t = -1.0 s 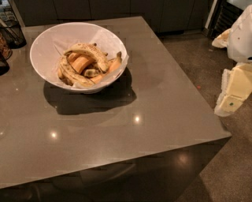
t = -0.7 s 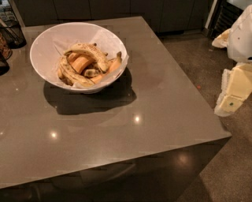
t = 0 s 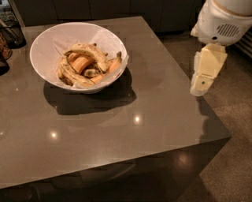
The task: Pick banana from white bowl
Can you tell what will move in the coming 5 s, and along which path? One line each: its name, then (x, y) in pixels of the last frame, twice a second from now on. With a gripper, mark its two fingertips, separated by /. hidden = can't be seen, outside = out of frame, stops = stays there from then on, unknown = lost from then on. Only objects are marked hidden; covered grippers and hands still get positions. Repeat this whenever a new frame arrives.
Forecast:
robot gripper with cream fingers: (196, 94)/(192, 34) (185, 88)/(182, 31) (174, 82)/(171, 28) (154, 72)/(153, 24) (133, 63)/(134, 20) (120, 61)/(122, 21) (111, 64)/(113, 25) (102, 67)/(104, 29) (97, 67)/(100, 32) (94, 70)/(97, 36) (90, 72)/(94, 39)

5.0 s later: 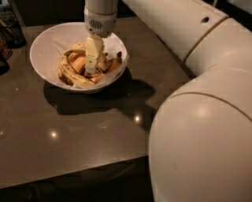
brown-speckled yellow banana: (89, 53) (89, 53) (88, 52) (90, 53) (91, 53) (91, 53) (91, 53) (97, 54) (101, 53) (112, 56) (125, 63)
brown-streaked overripe banana: (74, 73) (74, 73) (74, 71) (76, 72) (74, 73) (71, 74) (70, 74) (66, 75) stops
robot gripper with cream fingers: (90, 72)/(94, 39) (93, 70)/(96, 45) (94, 66)/(97, 50) (96, 65)/(98, 52) (98, 62)/(100, 50) (99, 58)/(101, 48) (97, 58)/(99, 48) (102, 57)/(104, 47) (107, 56)/(109, 46) (118, 61)/(120, 50) (133, 71)/(135, 58)

